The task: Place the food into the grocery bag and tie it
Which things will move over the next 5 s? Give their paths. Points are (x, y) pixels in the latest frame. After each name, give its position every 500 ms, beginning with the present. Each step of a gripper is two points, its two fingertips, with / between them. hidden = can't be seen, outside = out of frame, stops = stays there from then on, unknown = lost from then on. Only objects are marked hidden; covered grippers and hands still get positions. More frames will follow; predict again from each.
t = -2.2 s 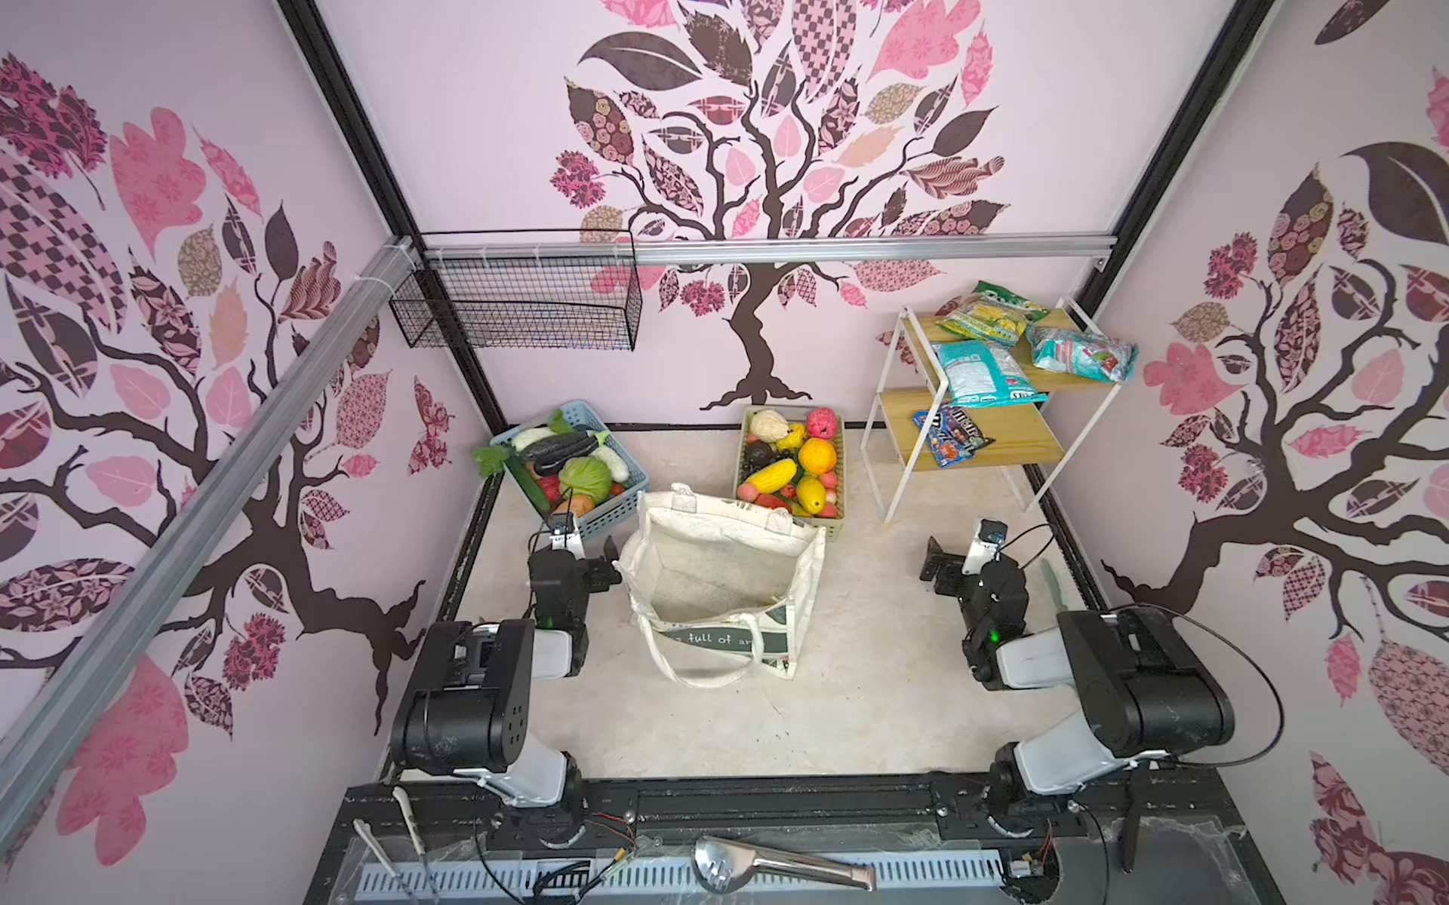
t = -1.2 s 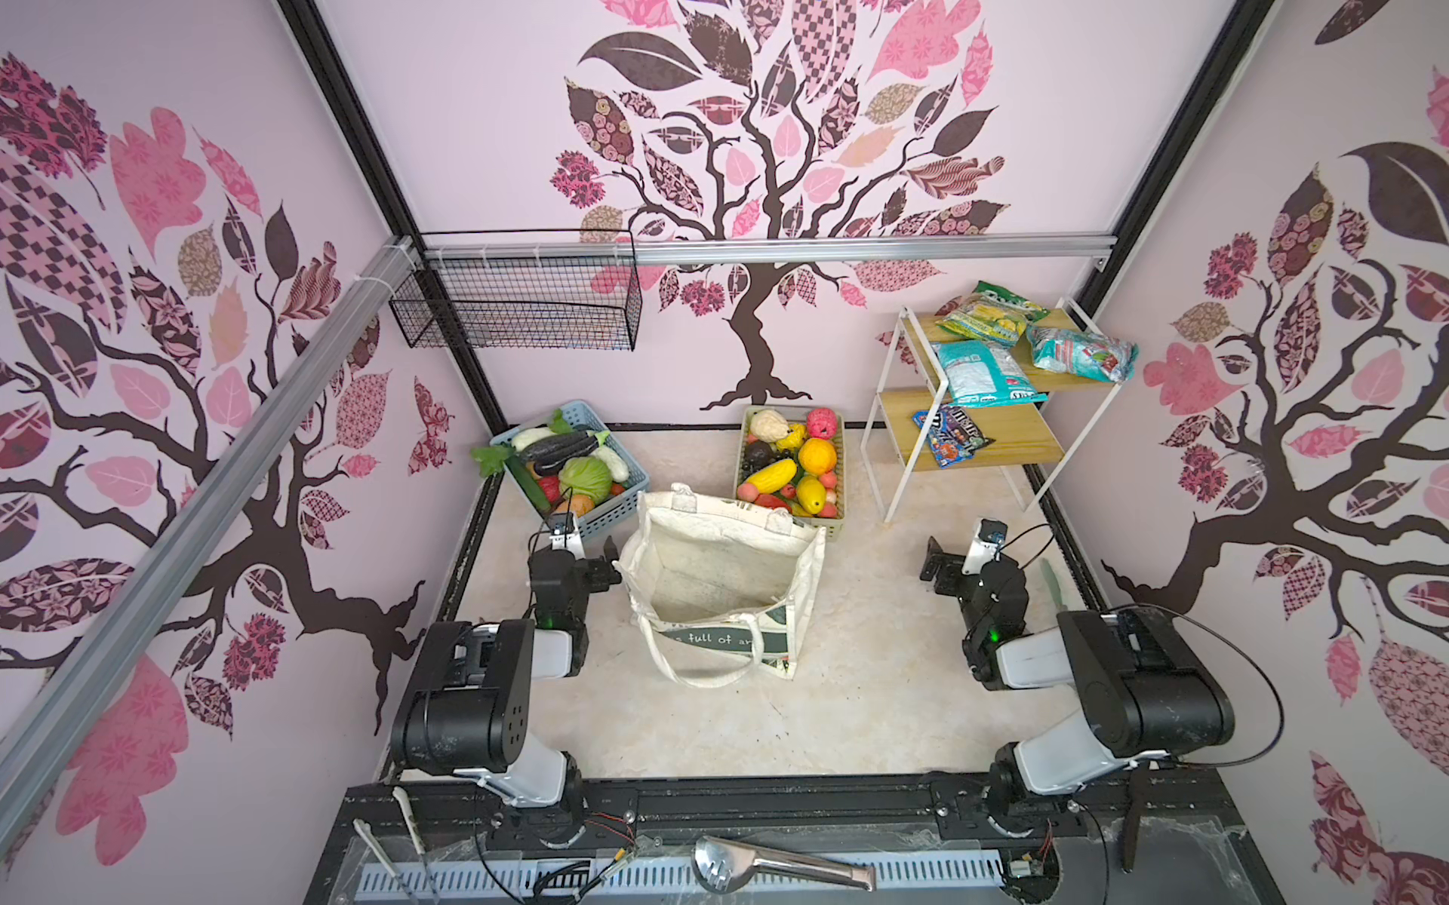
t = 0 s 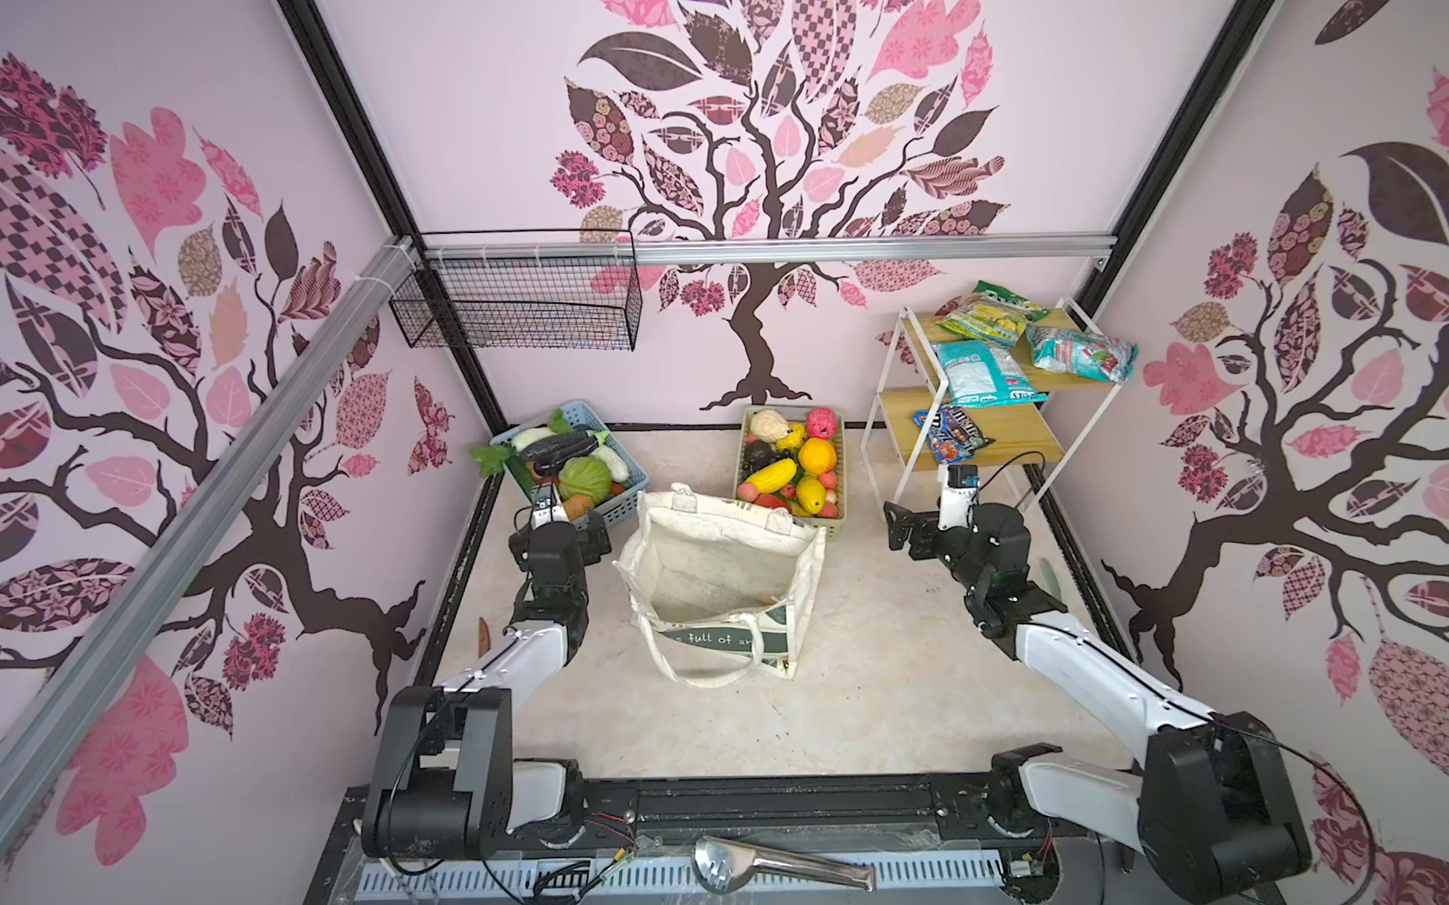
robot's left gripper: (533, 525)/(589, 511) (528, 492)/(581, 466) (582, 511)/(638, 494) (609, 530)/(652, 524) (642, 540)/(657, 539) (653, 540)/(654, 540) (657, 534)/(659, 534) (658, 506)/(659, 506) (665, 499)/(667, 498) (692, 492)/(693, 491) (662, 488)/(700, 486)
robot's right gripper: (885, 506)/(935, 501) (840, 495)/(888, 482) (816, 503)/(863, 487) (811, 504)/(856, 489) (781, 495)/(818, 478) (750, 512)/(780, 491) (750, 518)/(765, 505) (750, 544)/(757, 536) (730, 565)/(740, 553) (776, 521)/(801, 510) (823, 484)/(859, 479)

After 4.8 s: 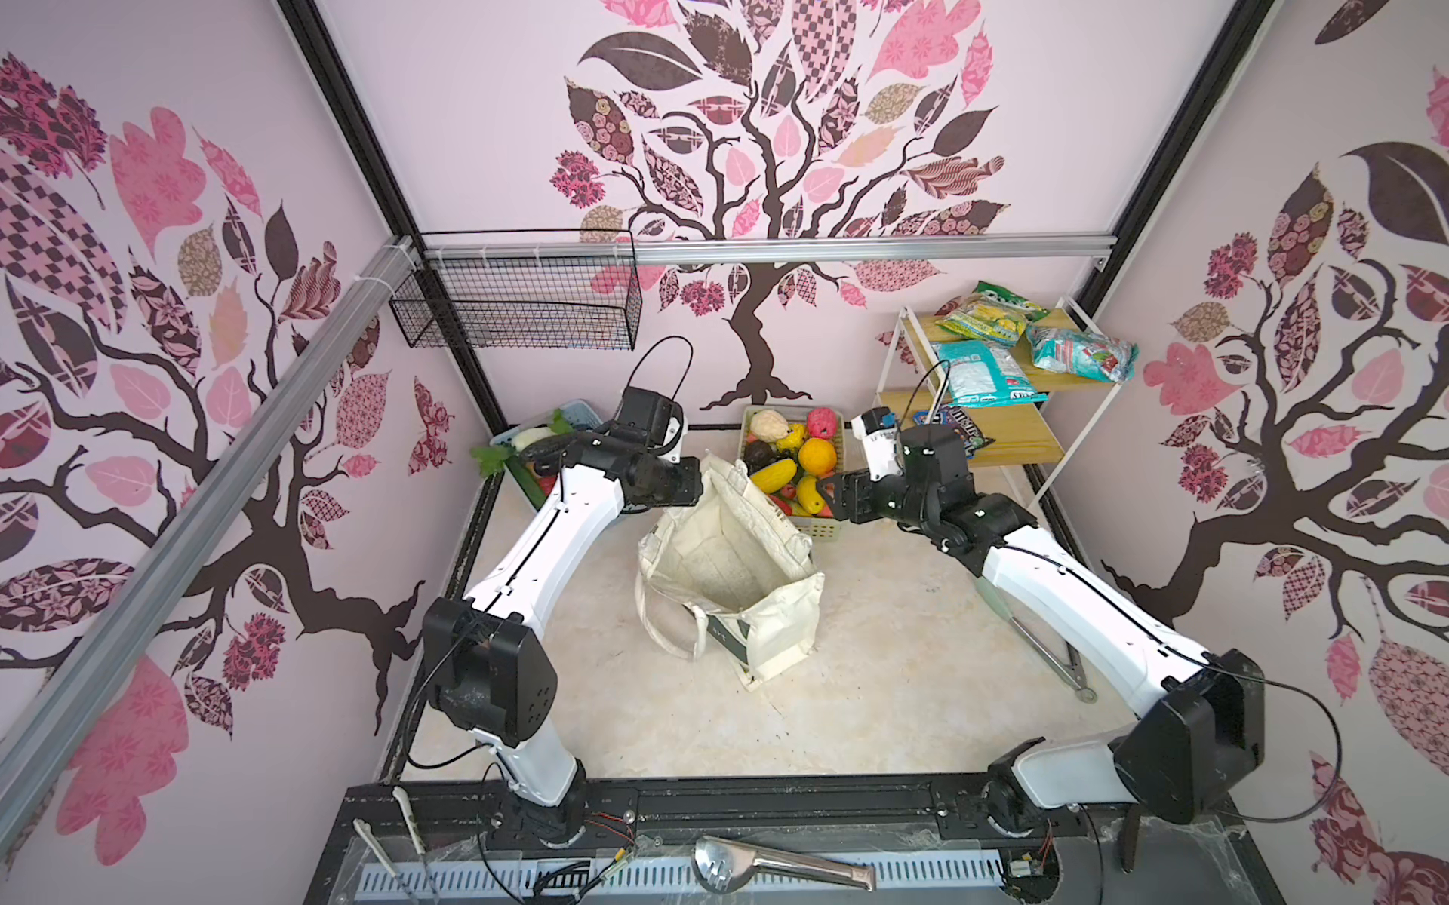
yellow pear-shaped fruit: (811, 493) (811, 493) (811, 493) (811, 493) (811, 493) (811, 493) (811, 493) hidden (786, 425) (727, 455) (681, 532)
robot's left gripper: (684, 490)/(701, 490) (622, 494)/(670, 488) (629, 572)/(674, 557) (666, 573)/(674, 570) (632, 567)/(633, 566) (633, 557)/(635, 557) (639, 557)/(641, 557) stops
robot's right gripper: (816, 486)/(849, 478) (816, 501)/(852, 496) (814, 493)/(851, 488) (813, 494)/(849, 491) (804, 478)/(841, 475) (794, 486)/(830, 482) (792, 494)/(825, 490) (796, 496)/(824, 493) (801, 447)/(832, 444) (719, 476)/(750, 459) (679, 554)/(704, 531)

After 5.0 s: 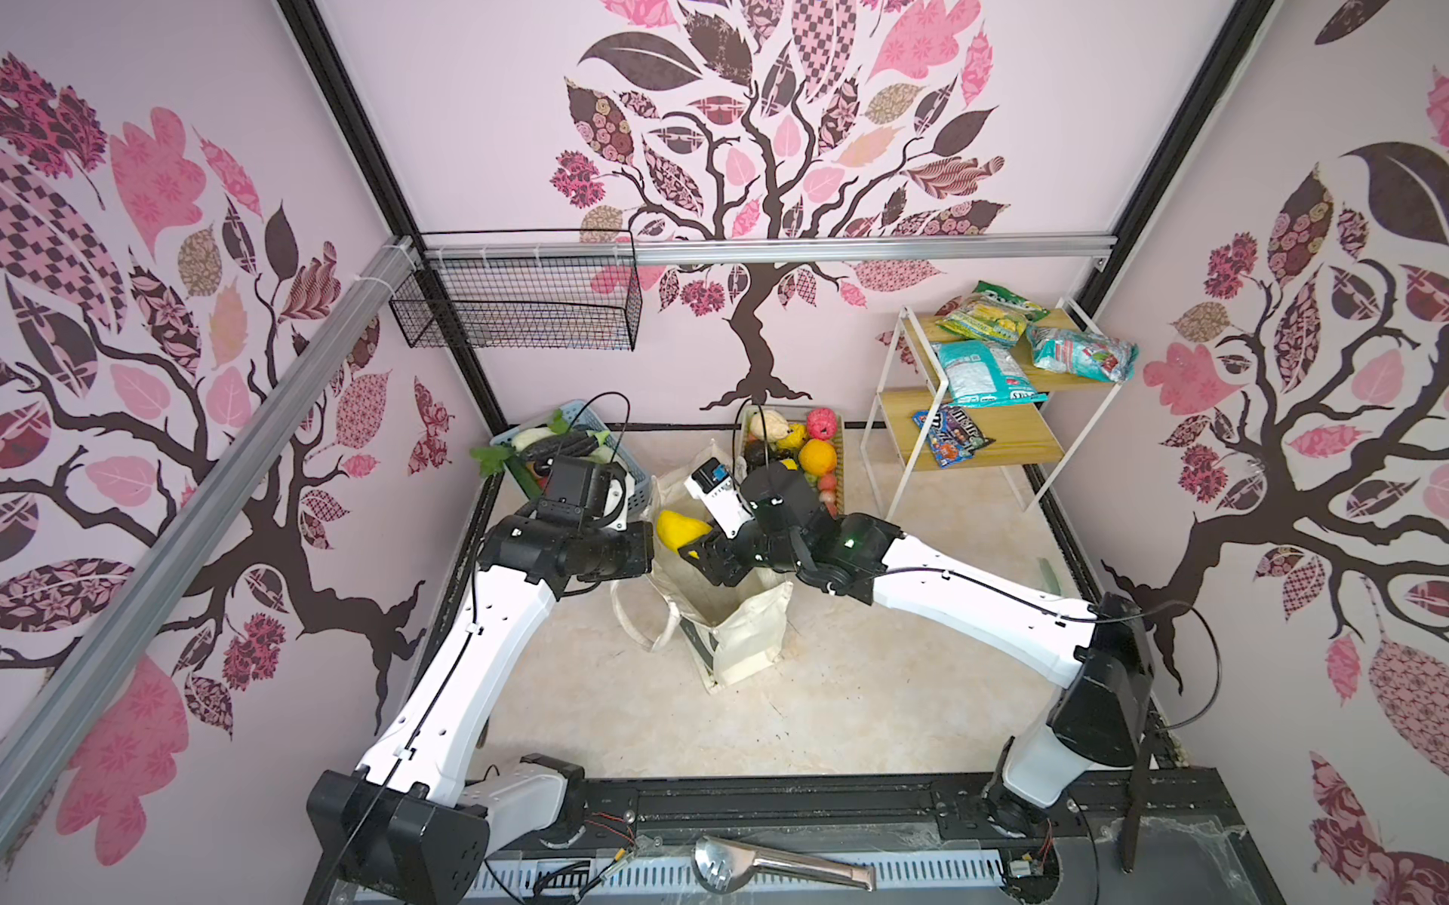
yellow pear-shaped fruit: (681, 532) (681, 570) hidden hidden hidden hidden (684, 629) stops
robot's right gripper: (679, 554)/(704, 531) (677, 592)/(699, 571) (678, 625)/(705, 602) (679, 602)/(713, 573) (745, 488)/(786, 474) (774, 471)/(813, 474) (767, 464)/(801, 475) (763, 456)/(789, 470) (763, 466)/(785, 480) (771, 467)/(786, 477) (786, 442)/(803, 449)

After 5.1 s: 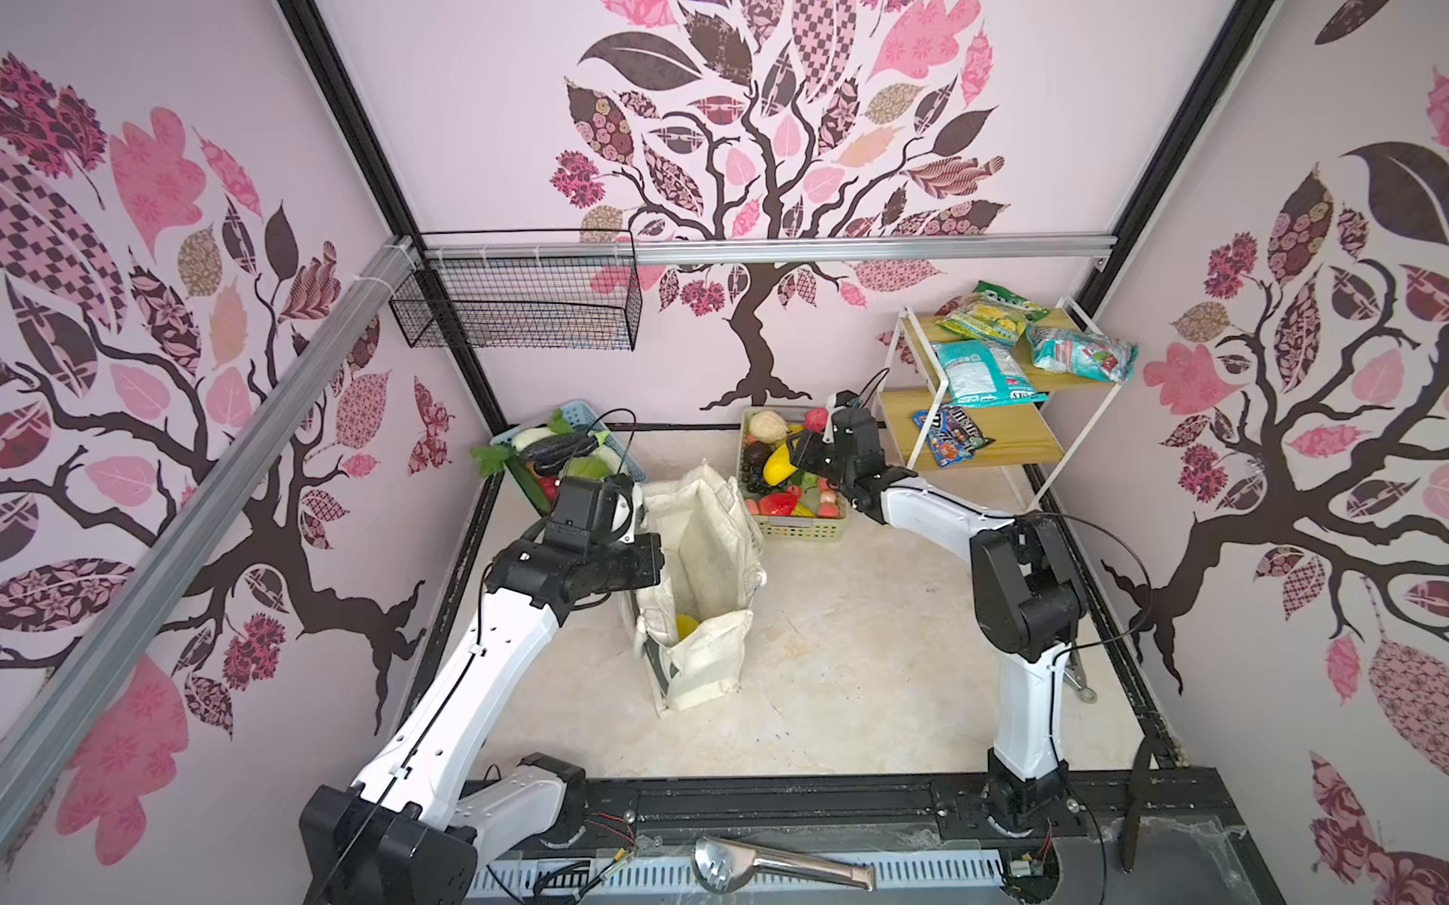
long yellow mango: (781, 462) (790, 448) (740, 480) (725, 526) (714, 567) (716, 577) hidden hidden hidden hidden hidden
robot's left gripper: (661, 562)/(663, 562) (670, 561)/(672, 561) (672, 558)/(673, 558) (674, 555)/(675, 555) (685, 550)/(686, 550) (701, 552)/(702, 552) (710, 543)/(711, 543) (698, 541)/(699, 541) stops
robot's right gripper: (788, 438)/(805, 444) (797, 423)/(816, 427) (736, 460)/(756, 455) (707, 524)/(727, 513) (699, 556)/(717, 544) (689, 598)/(706, 586) (687, 608)/(710, 595) (693, 605)/(729, 587) (751, 530)/(790, 517) (791, 544)/(826, 536) (787, 566)/(800, 562)

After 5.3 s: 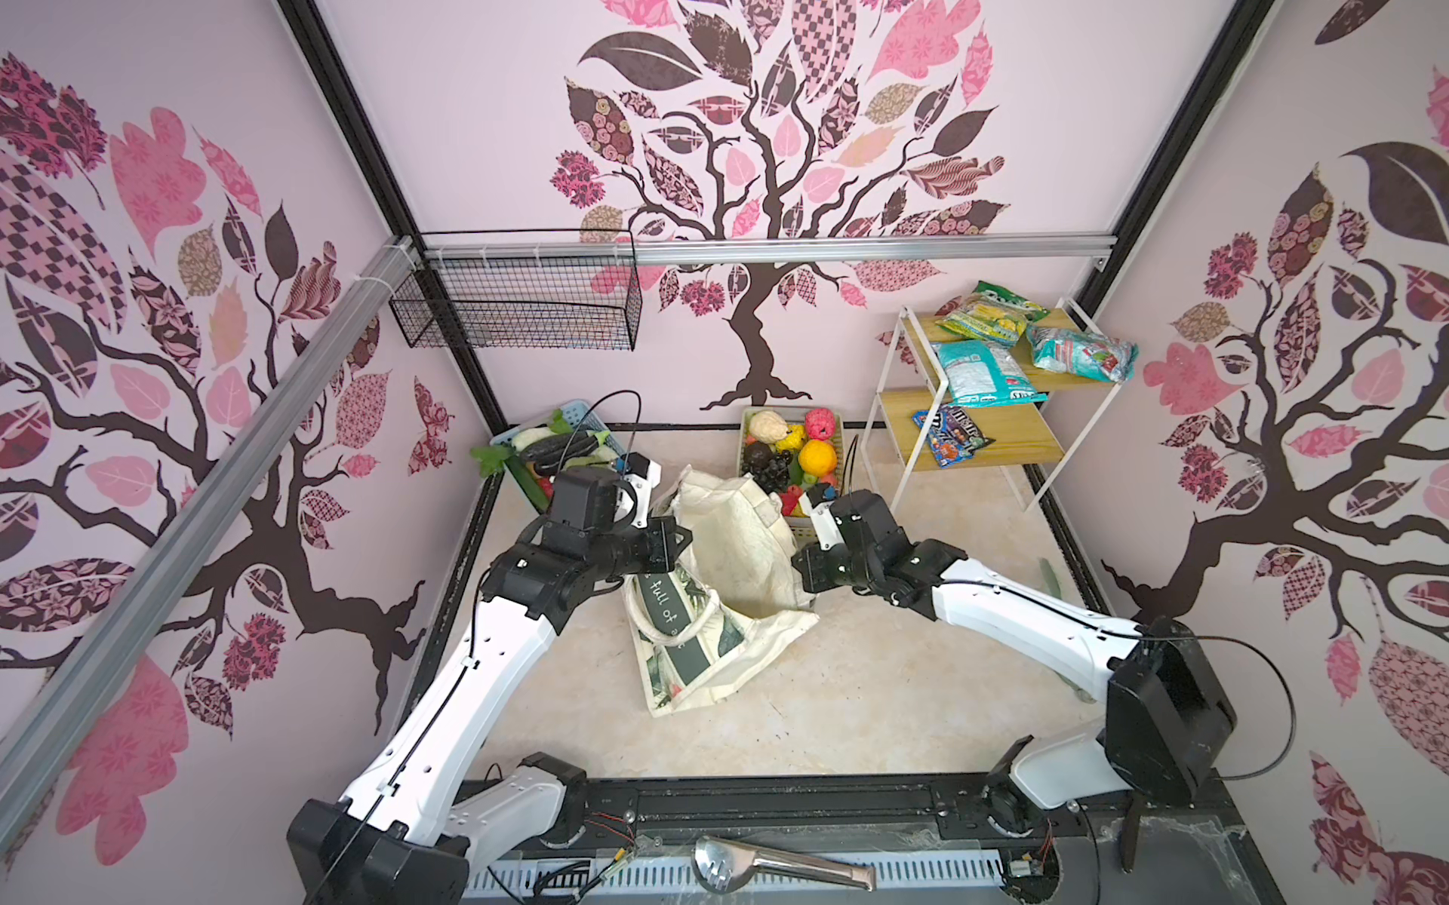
cream canvas tote bag: (720, 593) (739, 586) (748, 584) (748, 584) (744, 584) (741, 582) stops
blue basket of vegetables: (570, 473) (570, 473) (570, 473) (570, 473) (570, 473) (570, 473) (576, 473) (599, 484) (611, 491) stops
robot's left gripper: (690, 537)/(691, 537) (694, 540)/(695, 539) (654, 515)/(684, 505) (572, 505)/(603, 487) (530, 506)/(553, 494) (530, 518)/(547, 509) (544, 529)/(550, 526) (574, 530)/(576, 530) (569, 549)/(585, 544) (563, 510)/(584, 505) (571, 508)/(587, 505)
robot's right gripper: (792, 561)/(795, 561) (815, 547)/(817, 547) (826, 547)/(827, 546) (823, 545)/(824, 545) (817, 542)/(818, 542) stops

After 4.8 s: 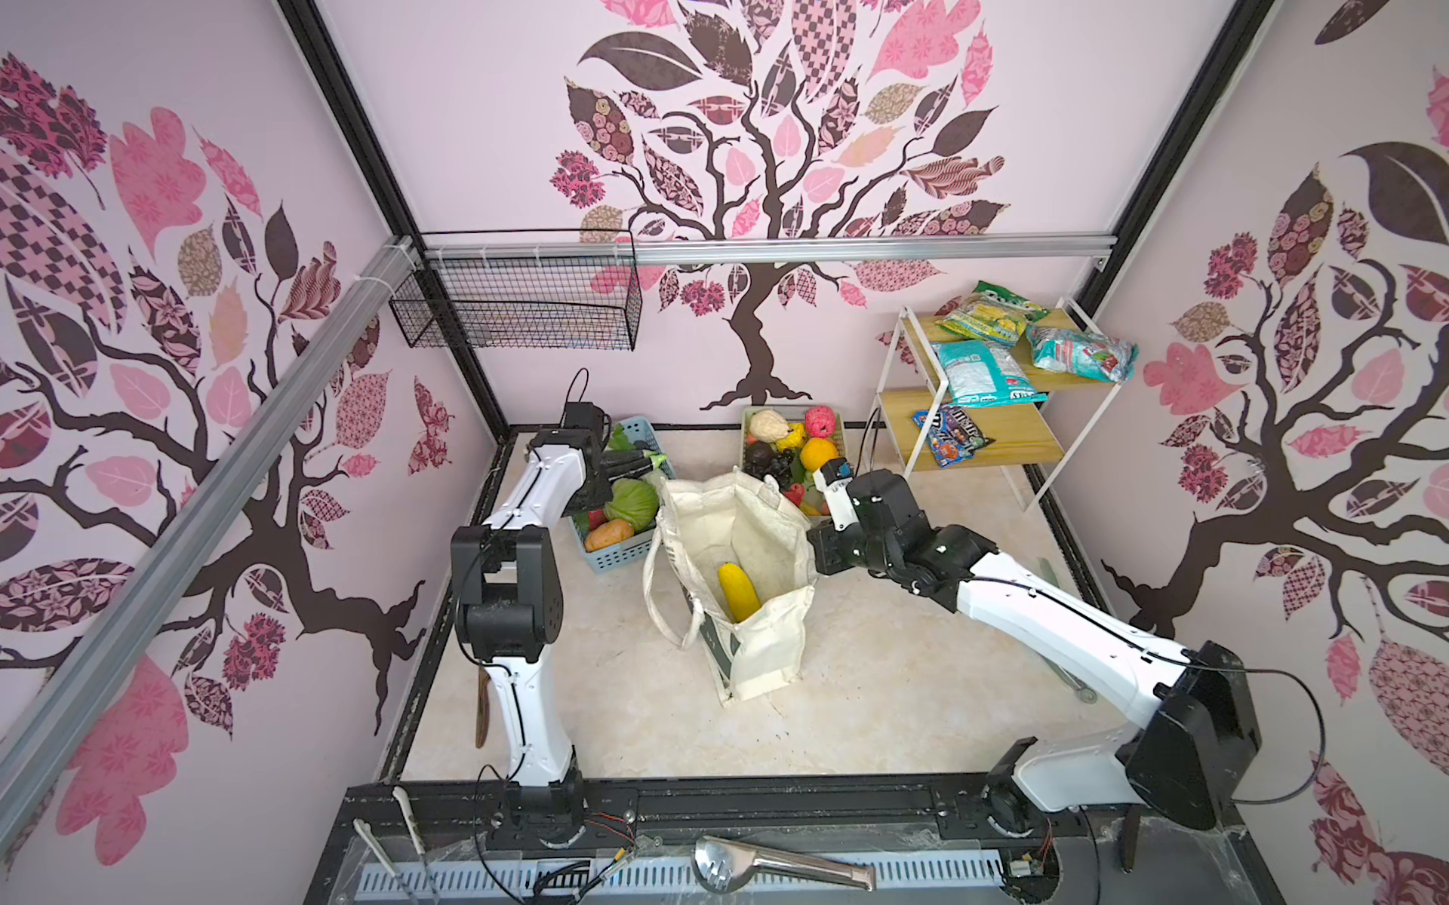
dark green cucumber: hidden hidden hidden hidden hidden hidden hidden hidden (715, 454) (733, 521) (711, 541)
robot's left gripper: (566, 507)/(584, 504) (569, 510)/(590, 505) (572, 517)/(594, 510) (576, 514)/(588, 510) (579, 500)/(591, 496) (588, 488)/(600, 483) (579, 475)/(592, 470) (615, 468)/(627, 463) (719, 506)/(733, 505) (708, 574)/(722, 574) (697, 598)/(711, 598)

